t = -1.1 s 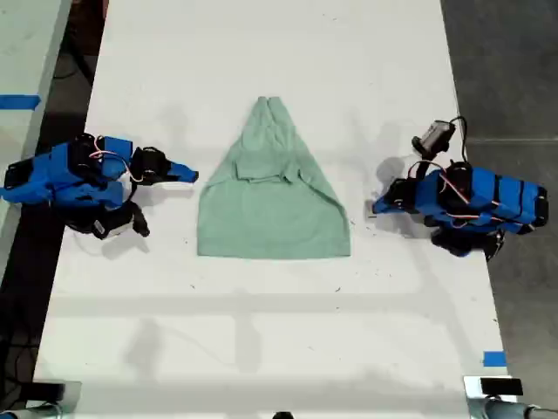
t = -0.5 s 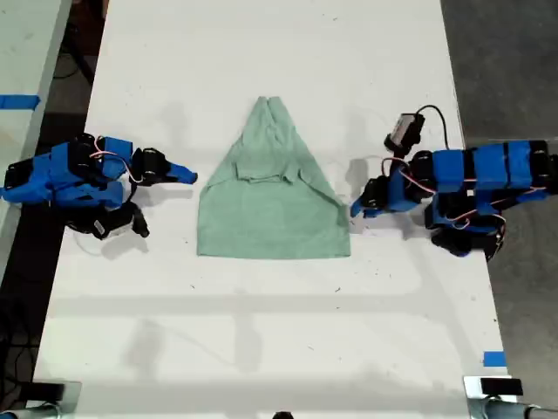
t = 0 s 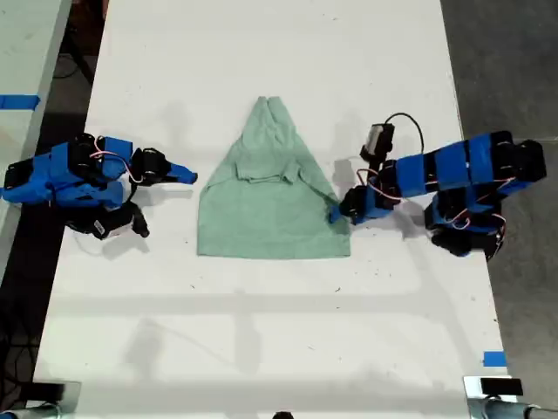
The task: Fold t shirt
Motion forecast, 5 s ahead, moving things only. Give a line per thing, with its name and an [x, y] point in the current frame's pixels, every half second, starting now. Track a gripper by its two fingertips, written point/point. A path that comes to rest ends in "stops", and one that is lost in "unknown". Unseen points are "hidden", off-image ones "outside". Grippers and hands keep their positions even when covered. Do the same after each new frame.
robot's right gripper: [349, 218]/[365, 221] [335, 208]/[337, 208] [288, 220]/[291, 220] [318, 214]/[324, 215] [371, 213]/[373, 213] [374, 214]/[376, 215] [374, 217]/[375, 218] stops

